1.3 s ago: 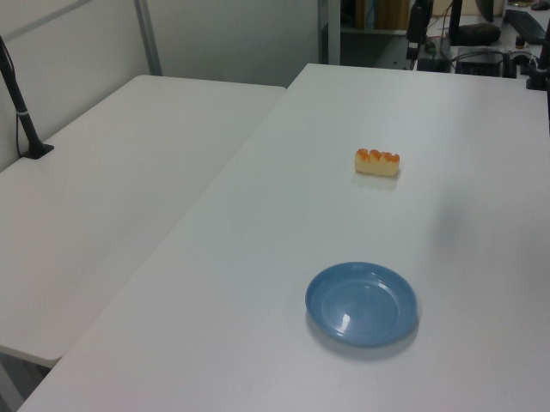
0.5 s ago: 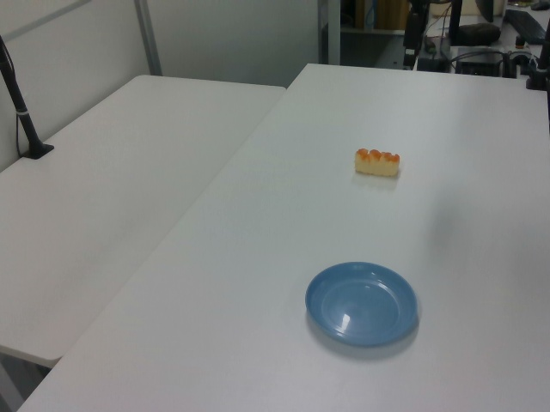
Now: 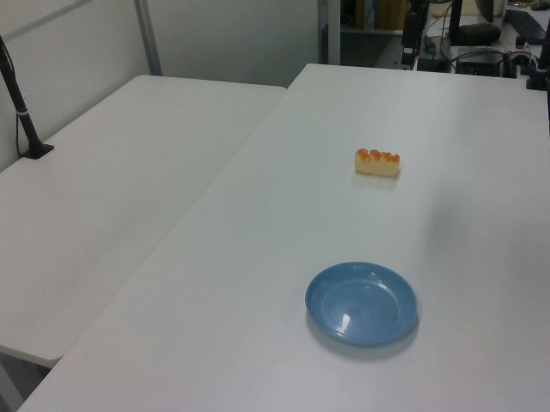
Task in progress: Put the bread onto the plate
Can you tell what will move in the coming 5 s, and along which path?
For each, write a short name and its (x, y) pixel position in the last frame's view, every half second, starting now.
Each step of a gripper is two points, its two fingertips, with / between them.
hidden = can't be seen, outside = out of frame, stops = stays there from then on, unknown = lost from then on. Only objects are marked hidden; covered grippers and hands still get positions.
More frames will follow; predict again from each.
bread loaf: (377, 162) (377, 162) (377, 162) (377, 162) (377, 162) (377, 161) (374, 158) (379, 155) (386, 203) (375, 252) (363, 286)
gripper: (413, 49)/(406, 65) (414, 49)/(407, 65) (412, 61)/(403, 77) (401, 83)/(391, 100) (390, 122)/(381, 140) (384, 144)/(375, 163) (375, 156)/(372, 162) (381, 145)/(379, 151) (387, 202)/(385, 209) (379, 252)/(376, 260) (365, 287)/(360, 298)

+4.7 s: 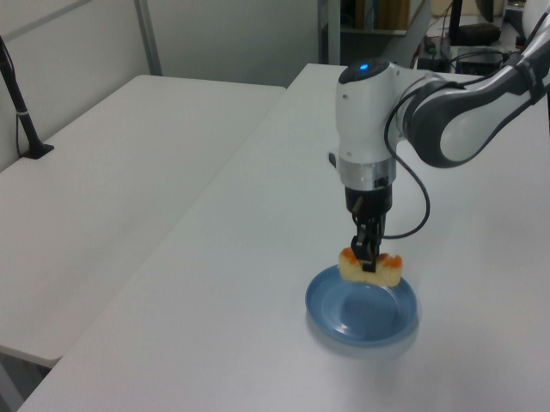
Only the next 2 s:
bread loaf: (370, 267) (360, 293) stops
gripper: (373, 264)/(370, 272) (364, 284)/(356, 302) (370, 230)/(354, 259) (411, 94)/(390, 116) (436, 35)/(420, 50)

